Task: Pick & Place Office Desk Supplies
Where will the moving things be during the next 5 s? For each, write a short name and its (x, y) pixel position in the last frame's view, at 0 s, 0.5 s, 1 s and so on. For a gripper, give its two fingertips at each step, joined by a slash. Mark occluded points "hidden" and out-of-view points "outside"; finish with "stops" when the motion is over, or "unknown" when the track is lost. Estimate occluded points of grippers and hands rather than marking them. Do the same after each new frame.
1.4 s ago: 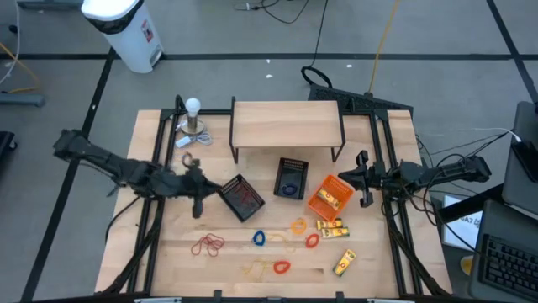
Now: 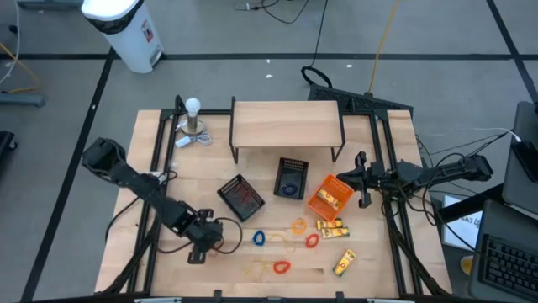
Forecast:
red rubber band: (207, 246) (207, 246) (207, 246) (207, 246) (208, 246) (209, 246) (212, 246) (215, 246) (219, 246) stops
red rubber band: (210, 242) (210, 242) (210, 242) (210, 242) (210, 242) hidden hidden hidden (219, 241) stops
robot's left gripper: (212, 239)/(211, 248) (208, 237)/(206, 244) (209, 238)/(207, 246) (208, 238)/(206, 245) (206, 241)/(206, 241) (209, 232)/(209, 232) (215, 222)/(215, 222) (210, 240)/(210, 240) (214, 234)/(213, 238) (214, 222)/(211, 234) (219, 220)/(218, 230)

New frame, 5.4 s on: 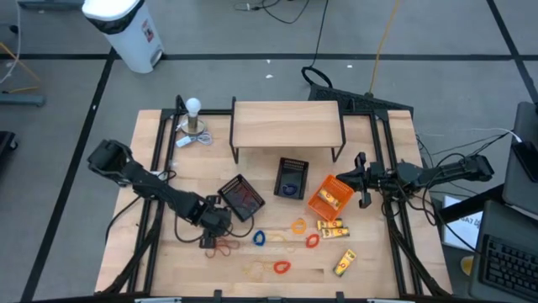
red rubber band: (222, 247) (222, 247) (220, 243) (217, 221) (206, 198) (203, 187) (208, 182) (208, 178) (218, 181) (237, 189) (241, 198)
robot's left gripper: (220, 223)/(219, 231) (221, 227)/(221, 230) (222, 228)/(222, 228) (216, 213)/(216, 213) (197, 197)/(197, 197) (192, 176)/(192, 176) (200, 177)/(200, 177) (198, 173)/(198, 173) (208, 165)/(208, 165) (236, 178)/(236, 178) (242, 190)/(242, 190)

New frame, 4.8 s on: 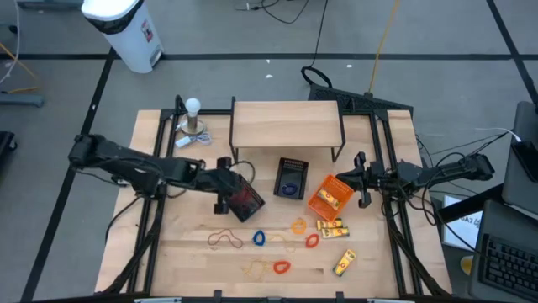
robot's left gripper: (241, 187)/(241, 187) (242, 192)/(242, 192) (241, 191)/(241, 191) (241, 188)/(240, 194) (237, 177)/(235, 186) (220, 149)/(220, 149) (212, 154)/(212, 154) (211, 159)/(211, 159) (215, 168)/(215, 168) stops

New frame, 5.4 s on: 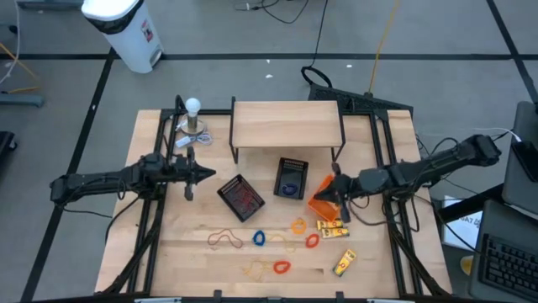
yellow hair tie: (298, 226) (298, 226) (298, 226) hidden hidden hidden hidden (301, 227) (302, 220) (302, 212) (314, 201)
robot's right gripper: (314, 196)/(314, 195) (307, 226)/(307, 219) (293, 230)/(291, 220) (292, 232)/(291, 223) (293, 231)/(292, 223) (295, 229)/(293, 221) (303, 227)/(302, 219) (302, 227)/(301, 223) (299, 225)/(299, 224) (297, 216)/(297, 215) (322, 188)/(322, 188)

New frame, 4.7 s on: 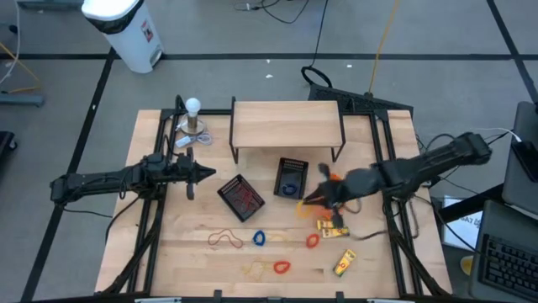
yellow hair tie: (303, 209) (322, 195) (334, 187) (330, 185) (318, 183) (306, 182) (298, 180) (295, 183) stops
robot's right gripper: (304, 201)/(304, 201) (331, 183)/(331, 183) (337, 181)/(337, 180) (337, 181)/(337, 180) (333, 174)/(333, 174) (310, 175)/(310, 175) (299, 172)/(299, 172) (295, 177)/(295, 177) (291, 179)/(291, 179) (290, 180)/(290, 180) (288, 182)/(291, 174)

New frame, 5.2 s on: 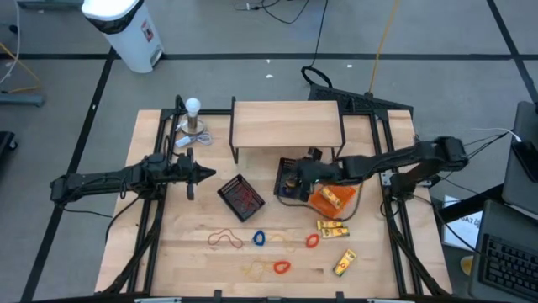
robot's left gripper: (216, 172)/(216, 172) (216, 171)/(216, 171) (216, 171)/(216, 171) (214, 160)/(214, 160) (213, 160)/(213, 160) (214, 161)/(214, 161) (214, 163)/(215, 163) stops
robot's right gripper: (288, 176)/(291, 167) (306, 155)/(306, 154) (329, 154)/(329, 154) (343, 150)/(343, 150) (343, 152)/(343, 152) (345, 159)/(345, 159) (340, 162)/(340, 162) (340, 163)/(340, 162) (335, 173)/(335, 171) (344, 203)/(344, 202) (348, 222)/(349, 216)

